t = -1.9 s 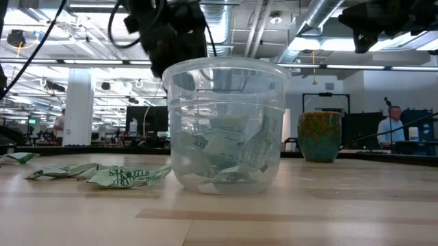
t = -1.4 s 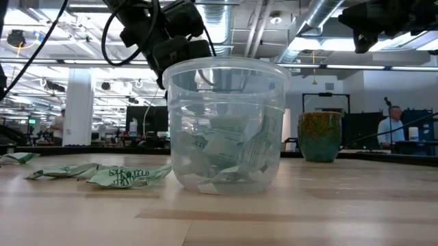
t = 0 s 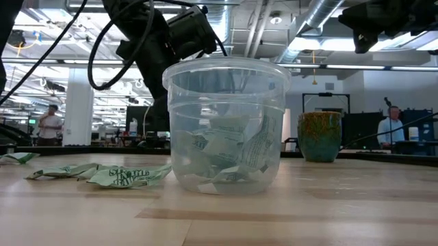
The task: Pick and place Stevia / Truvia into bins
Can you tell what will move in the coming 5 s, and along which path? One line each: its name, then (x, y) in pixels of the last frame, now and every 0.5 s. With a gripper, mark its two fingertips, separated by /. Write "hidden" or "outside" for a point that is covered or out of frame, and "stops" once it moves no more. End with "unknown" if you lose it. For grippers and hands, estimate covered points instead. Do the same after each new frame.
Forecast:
robot's left gripper: (203, 154)/(203, 157) (212, 167)/(213, 172) (214, 168)/(214, 169) (213, 140)/(213, 140) (224, 61)/(224, 61) (226, 98)/(226, 98) (224, 115)/(224, 115) (222, 111)/(224, 107) (186, 69)/(184, 61) (127, 110)/(125, 105) (110, 116)/(102, 110)

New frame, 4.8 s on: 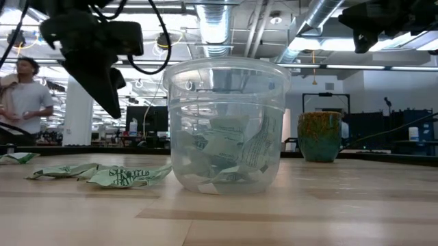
robot's left gripper: (120, 116)/(116, 111) (112, 108)/(101, 100) (113, 118)/(102, 110) (107, 148)/(96, 144) (102, 173)/(90, 175) (103, 174)/(96, 177) (97, 153)/(86, 150) (103, 111)/(85, 106) (99, 122)/(68, 112) (95, 155)/(54, 158) (89, 175)/(49, 184)

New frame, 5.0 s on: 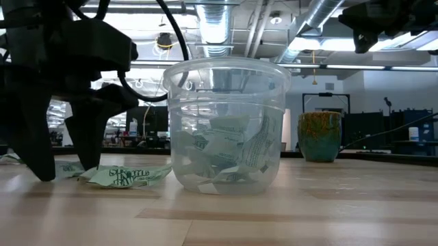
crumpled green Stevia packet: (63, 169) (58, 168) (70, 162) (127, 104) (189, 60) (228, 60) hidden hidden hidden hidden hidden
robot's left gripper: (89, 175)/(49, 184) (76, 176)/(48, 183) (75, 174)/(74, 175) (141, 111)/(141, 111) (204, 50)/(204, 50) (238, 56)/(238, 56) (234, 106)/(234, 106) (228, 113)/(230, 111) (200, 94)/(199, 87) (132, 98)/(124, 95) (143, 107)/(123, 106)

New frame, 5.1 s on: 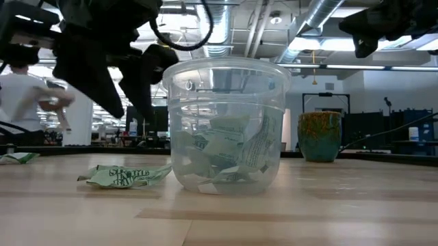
clear plastic tub: (227, 125) (227, 125) (227, 125) (226, 125) (219, 123) (210, 121) (202, 118) stops
crumpled green Stevia packet: (107, 172) (107, 172) (107, 172) (103, 173) (108, 173) (116, 172) (124, 172) (127, 172) stops
robot's left gripper: (150, 115)/(126, 116) (136, 150)/(94, 161) (133, 149)/(100, 158) (143, 156)/(110, 167) (128, 140)/(92, 145) (123, 159)/(86, 167) (134, 163)/(98, 172) (137, 163)/(102, 172) (159, 136)/(126, 146) (148, 147)/(120, 149) (150, 155)/(131, 159)
robot's right gripper: (343, 23)/(339, 27) (343, 26)/(340, 29) (344, 28)/(340, 31) (344, 30)/(341, 34) (344, 33)/(341, 36) (345, 34)/(341, 37) (346, 38)/(342, 41) stops

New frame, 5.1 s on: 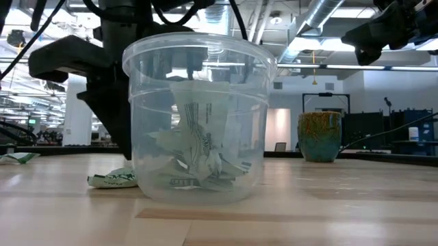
crumpled green Stevia packet: (129, 172) (134, 172) (145, 169) (149, 169) (148, 170) (147, 171) (145, 170) (152, 153) (166, 129) hidden hidden
robot's left gripper: (152, 156)/(132, 160) (149, 164)/(130, 170) (163, 158)/(149, 165) (149, 139)/(126, 139) (158, 155)/(133, 159) (154, 160)/(127, 164) (155, 174)/(129, 178) (141, 176)/(140, 176) (194, 85)/(194, 85) (226, 68)/(226, 68) (223, 111)/(223, 111)

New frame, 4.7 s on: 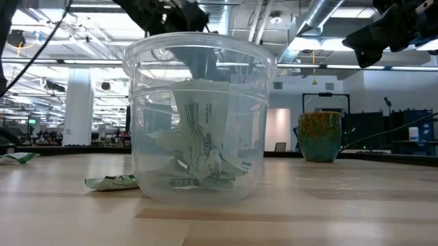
clear plastic tub: (199, 118) (199, 118) (199, 118) (199, 118) (199, 118) (199, 118) (208, 118) (246, 119) (268, 119) stops
robot's left gripper: (228, 86)/(228, 86) (222, 111)/(222, 111) (223, 110)/(224, 109) (186, 77)/(184, 70) (106, 91)/(98, 85) (84, 95)/(77, 93) (116, 122)/(114, 122) (189, 127)/(188, 126) (185, 146)/(184, 146) (153, 56)/(153, 55) (135, 40)/(128, 35)

